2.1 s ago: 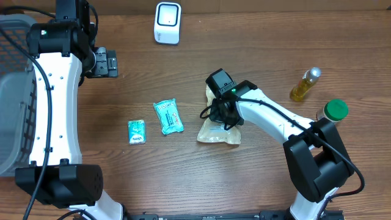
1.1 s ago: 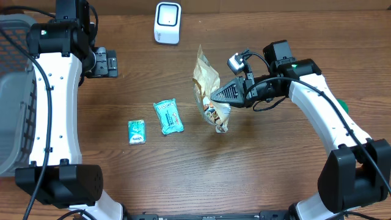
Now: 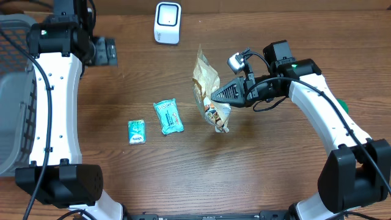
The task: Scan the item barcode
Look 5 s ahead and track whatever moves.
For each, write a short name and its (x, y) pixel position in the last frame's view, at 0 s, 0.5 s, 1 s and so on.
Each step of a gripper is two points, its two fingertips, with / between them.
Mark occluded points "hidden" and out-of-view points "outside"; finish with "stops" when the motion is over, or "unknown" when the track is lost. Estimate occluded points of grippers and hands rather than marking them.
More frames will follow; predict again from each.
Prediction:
beige snack pouch: (210, 94) (210, 94) (210, 94) (210, 94) (210, 94) (210, 93) (210, 92) (204, 93) (197, 99) (191, 127) (197, 128)
robot's left gripper: (73, 57)/(109, 54) (86, 57)/(120, 52) (154, 73)/(179, 73) (184, 78)/(203, 81) (191, 80)/(212, 84) (195, 84)/(221, 86) (202, 86)/(212, 86) (202, 85)/(209, 86) (190, 90)/(196, 90) (186, 113)/(191, 113) (180, 118)/(208, 121)
robot's right gripper: (213, 99)/(213, 99) (213, 100)/(213, 100) (213, 99)/(213, 99) (213, 100)/(213, 100) (212, 99)/(212, 99) (212, 98)/(212, 98) (212, 98)/(212, 98) (211, 98)/(214, 99) (218, 110)/(236, 111) (233, 115)/(259, 116) (238, 114)/(266, 116)

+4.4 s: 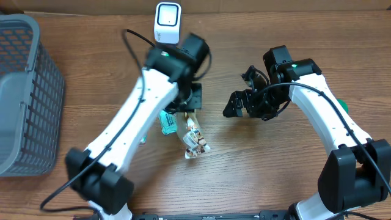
beige snack pouch: (190, 127) (196, 128) (202, 128) (208, 129) (210, 129) (211, 130) (210, 130) (210, 130) (211, 129) stops
robot's left gripper: (182, 110)/(188, 110) (185, 120)/(204, 121) (186, 84)/(218, 85) (175, 89)/(177, 89) (187, 120)/(187, 120) (195, 119)/(197, 119) (202, 102)/(202, 102) (184, 88)/(184, 88) (185, 127)/(185, 127) (189, 137)/(189, 137) (190, 123)/(190, 123)
robot's right gripper: (228, 115)/(252, 115) (238, 114)/(266, 116) (234, 113)/(260, 116) (206, 117)/(230, 118) (208, 125)/(232, 129) (206, 129)/(230, 135) (190, 145)/(215, 150) (193, 121)/(218, 127) (224, 104)/(249, 113) (224, 115)/(249, 122) (220, 134)/(244, 142)

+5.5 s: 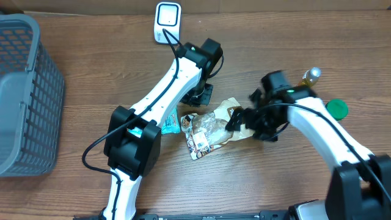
robot's left gripper: (192, 104)/(194, 104) (193, 128)/(195, 128) (196, 124)/(202, 126) (195, 114)/(195, 114) (203, 109)/(206, 109) (201, 111)/(205, 111) (197, 113)/(202, 114) (197, 114)/(202, 114) (196, 114)/(202, 114) (198, 115)/(200, 115) (201, 96)/(201, 96)
robot's right gripper: (229, 127)/(253, 134) (234, 100)/(257, 106) (232, 111)/(255, 118) (232, 112)/(254, 119) (233, 118)/(256, 125) (233, 121)/(255, 129) (228, 120)/(247, 130) (226, 122)/(237, 130) (224, 117)/(233, 124) (225, 119)/(231, 123) (226, 121)/(230, 123)

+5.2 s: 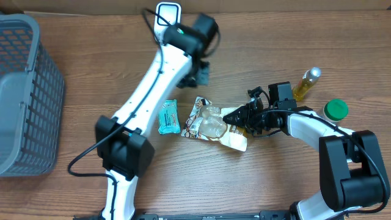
beige snack pouch: (215, 124) (211, 122) (211, 131) (212, 131) (212, 131) (212, 129) (211, 125) (208, 57) (211, 13) (180, 1) hidden
robot's left gripper: (187, 82)/(188, 82) (111, 62)/(112, 62) (74, 71)/(106, 58) (68, 73)/(101, 58) stops
robot's right gripper: (225, 120)/(228, 122) (222, 116)/(224, 117) (224, 124)/(223, 124) (224, 125)/(223, 125) (224, 125)/(223, 125) (224, 125)/(223, 125) (223, 116)/(223, 116) (217, 52)/(220, 51) (203, 5)/(208, 3) (183, 13)/(187, 9) (175, 11)/(178, 6)

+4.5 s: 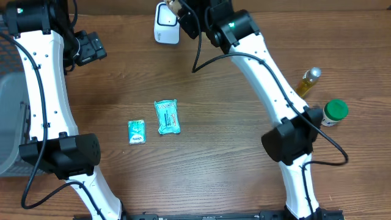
beige snack pouch: (180, 1) hidden hidden (162, 10) (160, 16) (160, 17) (172, 30) (200, 63) (229, 97) (251, 120) (251, 120)
robot's right gripper: (183, 13)/(187, 9) (175, 11)/(178, 6) (173, 16)/(175, 12) (170, 27)/(172, 23) (169, 29)/(171, 25) (170, 32)/(172, 28) (170, 29)/(173, 25) (212, 51)/(217, 49) (224, 90)/(228, 89) (250, 111)/(258, 110) (252, 97)/(282, 95)

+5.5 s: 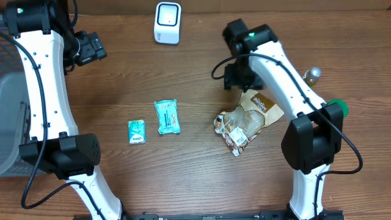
beige snack pouch: (249, 121) (247, 122) (271, 130) (271, 128) (269, 125) stops
robot's right gripper: (230, 89)/(245, 89) (219, 110)/(221, 110) (251, 124)/(251, 124) (220, 122)/(223, 122) (181, 120)/(191, 119) (170, 117)/(180, 115) (178, 117)/(191, 115) (184, 114)/(200, 113) (177, 101)/(193, 99) (150, 124)/(165, 119) (158, 122)/(170, 118)

